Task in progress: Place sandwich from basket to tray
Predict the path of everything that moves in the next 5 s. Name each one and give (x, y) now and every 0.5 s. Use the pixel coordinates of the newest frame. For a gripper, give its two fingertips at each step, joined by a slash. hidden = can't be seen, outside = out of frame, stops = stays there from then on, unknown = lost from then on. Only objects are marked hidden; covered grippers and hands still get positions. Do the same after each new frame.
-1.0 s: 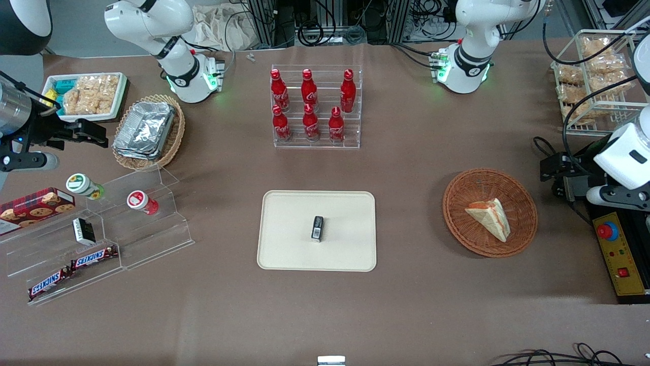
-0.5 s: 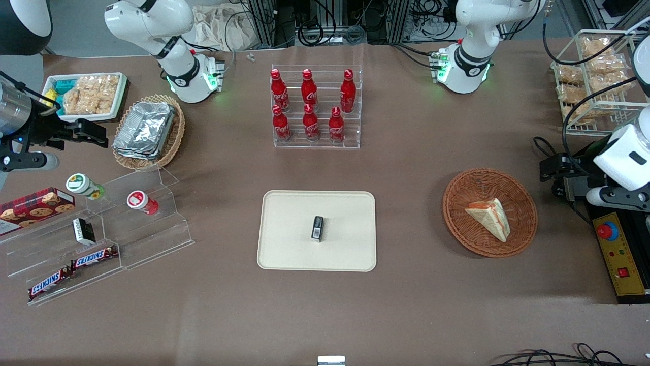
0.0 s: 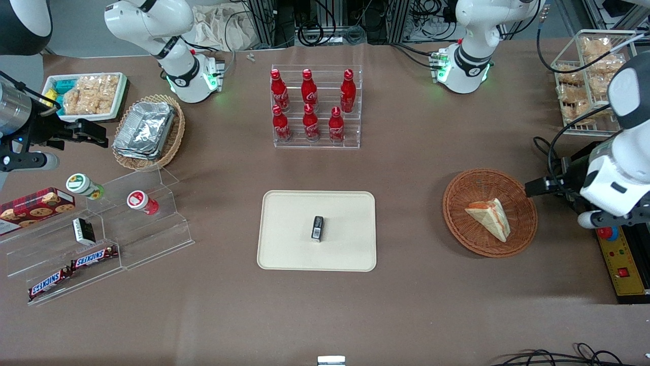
triangular sandwich: (491, 218) (491, 218) (491, 218) (491, 218) (492, 220) (493, 221) (501, 220) (482, 218) (418, 223) (368, 232) (355, 234)
gripper: (528, 201)/(565, 195) (515, 215)/(542, 199) (501, 223)/(520, 203) (491, 224)/(508, 203) (483, 222)/(500, 203) (489, 219)/(496, 211) (502, 219)/(506, 215) (503, 210)/(508, 205) (416, 217)/(422, 215) (369, 224)/(375, 224) (356, 227)/(361, 227)

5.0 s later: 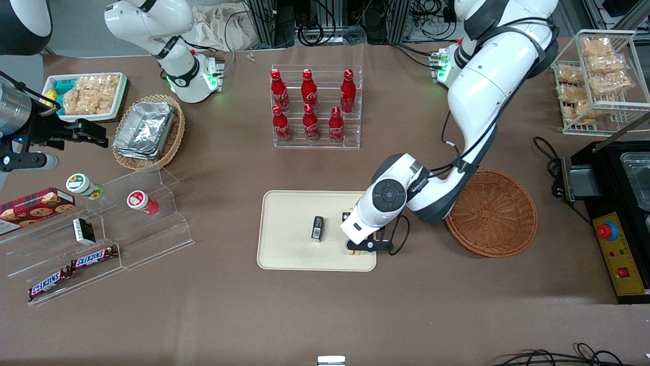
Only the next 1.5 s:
gripper: (356, 227)/(361, 227) (346, 236)/(370, 236) (415, 248)/(448, 241) (502, 216)/(537, 211)

